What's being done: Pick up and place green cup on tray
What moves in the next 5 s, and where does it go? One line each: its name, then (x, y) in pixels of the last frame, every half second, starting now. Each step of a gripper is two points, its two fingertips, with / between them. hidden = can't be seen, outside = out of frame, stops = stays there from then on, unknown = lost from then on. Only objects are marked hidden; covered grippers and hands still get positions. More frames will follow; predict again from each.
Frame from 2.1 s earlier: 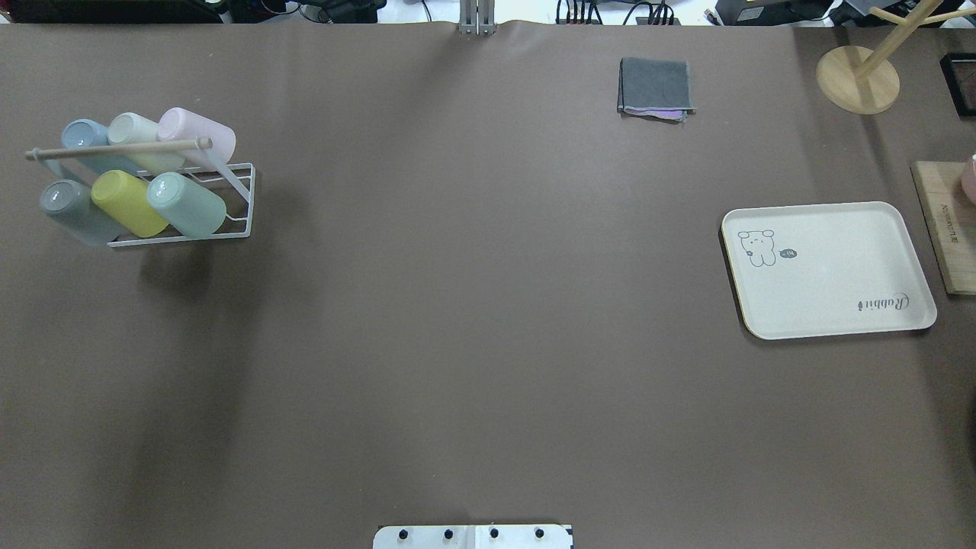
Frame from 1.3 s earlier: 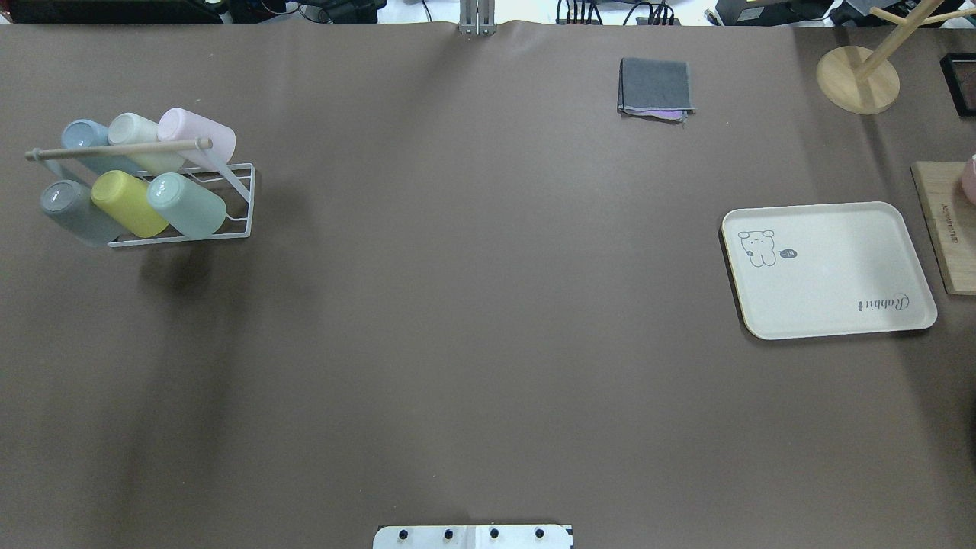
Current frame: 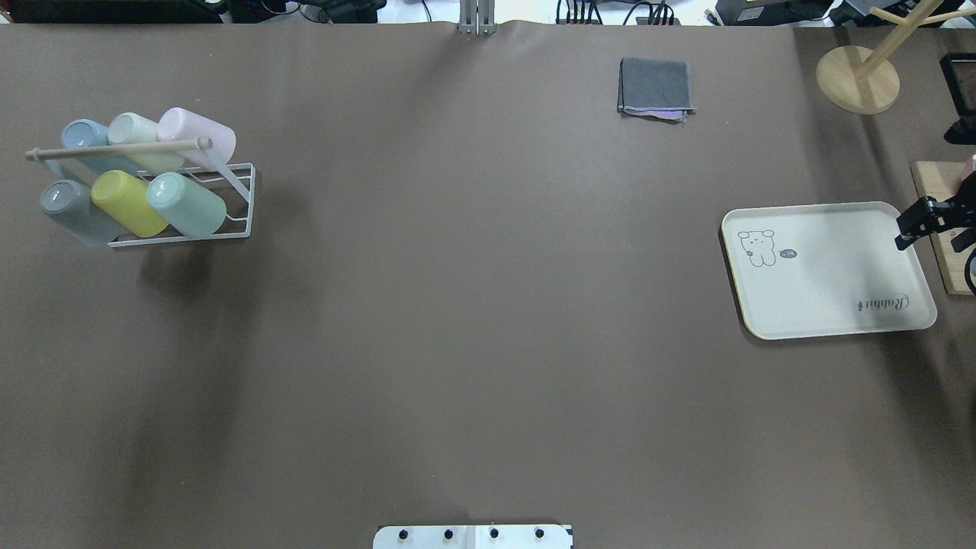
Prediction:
white rectangular tray: (828, 270) (828, 270) (828, 270) (828, 270) (828, 270) (828, 267) (827, 262) (832, 258) (831, 259) (827, 252) (819, 236)
robot's left gripper: outside outside outside outside outside (51, 147)/(77, 227) (95, 152)/(88, 235) (116, 157)/(82, 228) (176, 192)/(128, 244) (183, 200)/(130, 243) (187, 206)/(132, 243)
robot's right gripper: (899, 247)/(952, 249) (901, 260)/(937, 261) (892, 263)/(924, 263) (895, 265)/(921, 265) (906, 268)/(921, 268) (912, 272)/(927, 272) (915, 269)/(918, 269) (915, 270)/(919, 270) (915, 270)/(919, 270) (919, 255)/(922, 256) (919, 236)/(922, 236)

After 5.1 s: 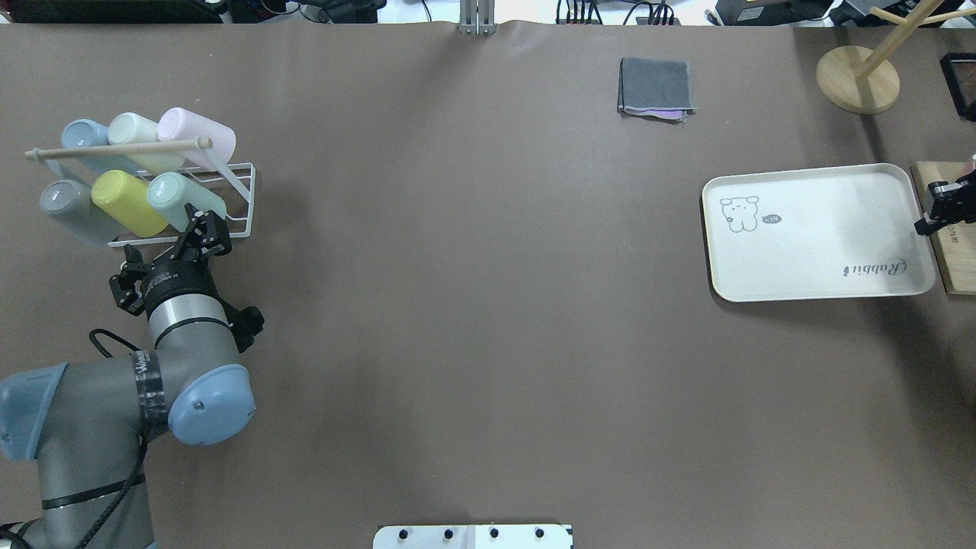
white rectangular tray: (817, 233) (797, 226) (792, 225) (790, 224) (785, 226) (776, 228) (765, 231) (718, 238) (676, 242) (641, 243) (593, 248)
robot's left gripper: (190, 209)/(135, 246) (212, 226)/(155, 257) (215, 229)/(159, 259) (213, 231)/(158, 262) (219, 234)/(164, 264) (223, 236)/(168, 266) (226, 231)/(171, 260) (227, 218)/(171, 246) (215, 205)/(160, 234) stops
robot's right gripper: (917, 233)/(920, 234) (900, 225)/(902, 225) (895, 222)/(898, 223) (896, 220)/(898, 220) (897, 218)/(899, 218) (894, 220)/(896, 221) (867, 226)/(869, 227) (814, 232)/(817, 232) (774, 234)/(776, 234) (736, 227)/(738, 228) (686, 231)/(689, 231)

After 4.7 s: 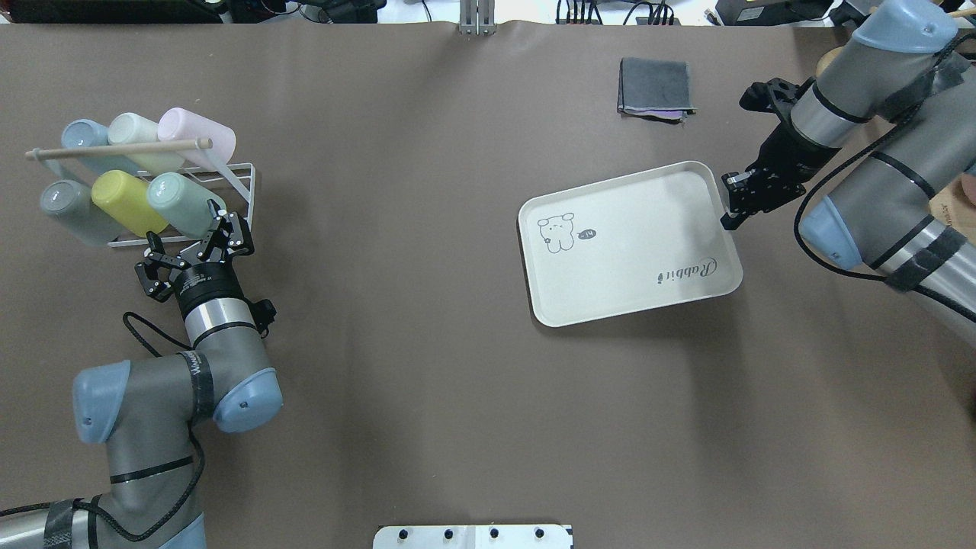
white rectangular tray: (630, 244) (577, 249) (530, 254) (486, 260) (451, 273) (434, 281) stops
green cup: (186, 204) (185, 206) (185, 205) (185, 198) (182, 186) (182, 185) (187, 194) (188, 195) (185, 195) (179, 192) (174, 183)
robot's left gripper: (212, 205)/(156, 234) (214, 209)/(160, 237) (216, 208)/(160, 234) (215, 203)/(163, 225) (191, 194)/(179, 198) (189, 192)/(180, 195) (211, 193)/(162, 211) (220, 199)/(162, 221) (216, 192)/(158, 215) (205, 185)/(157, 205) (200, 178)/(159, 194)
robot's right gripper: (723, 228)/(725, 228) (671, 234)/(673, 234) (620, 250)/(623, 250) (580, 256)/(582, 256) (536, 267)/(539, 267) (530, 265)/(543, 266) (588, 225)/(635, 228) (717, 208)/(766, 214) (808, 197)/(859, 207) (893, 232)/(945, 239) outside

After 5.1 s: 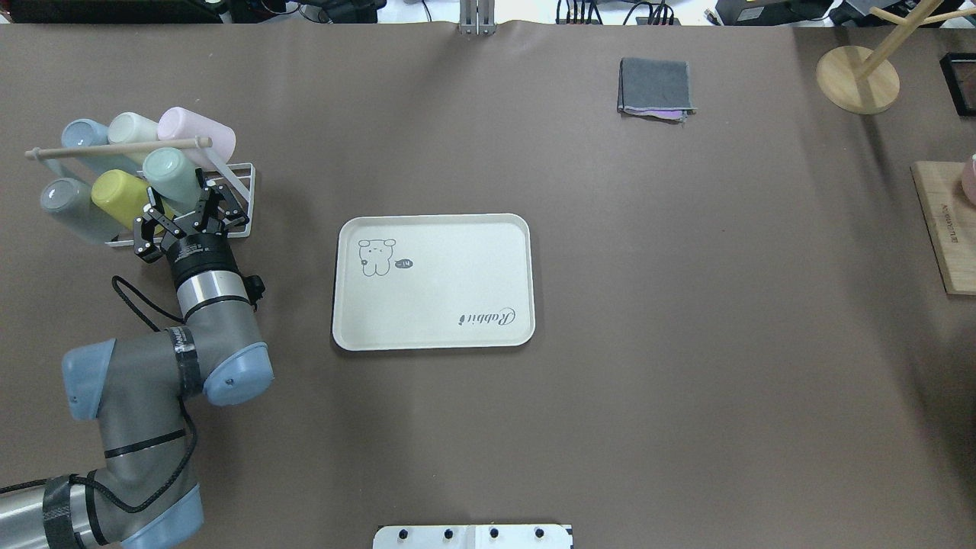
green cup: (174, 181) (164, 141) (157, 95) (181, 70) (261, 120) (347, 174) (416, 191) (449, 244) (455, 271) stops
robot's left gripper: (199, 174)/(157, 189) (193, 137)/(146, 153) (175, 83)/(125, 99) (192, 59)/(155, 80) (254, 100)/(253, 137) (332, 158)/(349, 200) (401, 179)/(421, 216) (433, 242)/(452, 276) (438, 268)/(457, 300) (437, 264)/(457, 295) (437, 260)/(457, 291)

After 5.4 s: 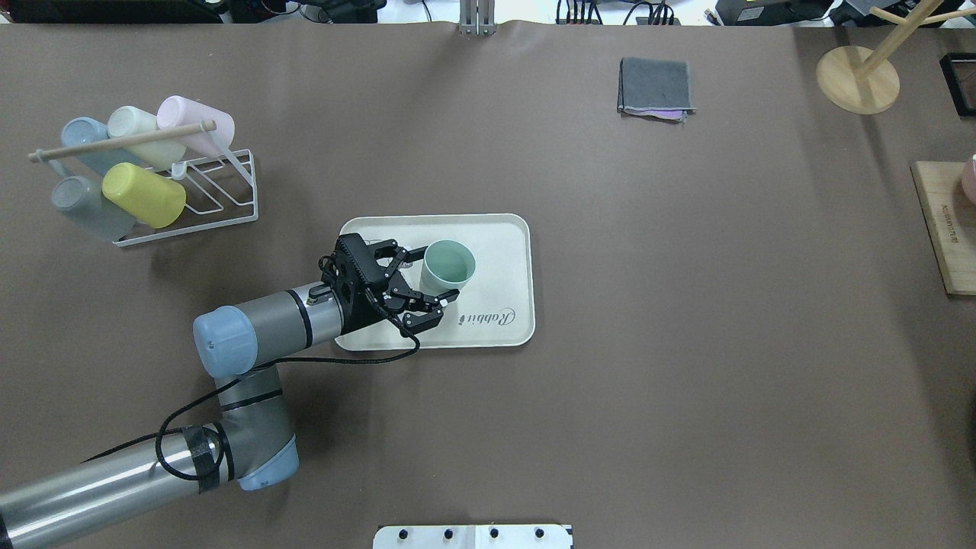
robot's left gripper: (431, 255)/(457, 294) (428, 254)/(455, 295) (426, 245)/(456, 291) (428, 185)/(465, 232) (363, 99)/(410, 141) (174, 2)/(236, 36) outside/(33, 63) outside outside outside outside

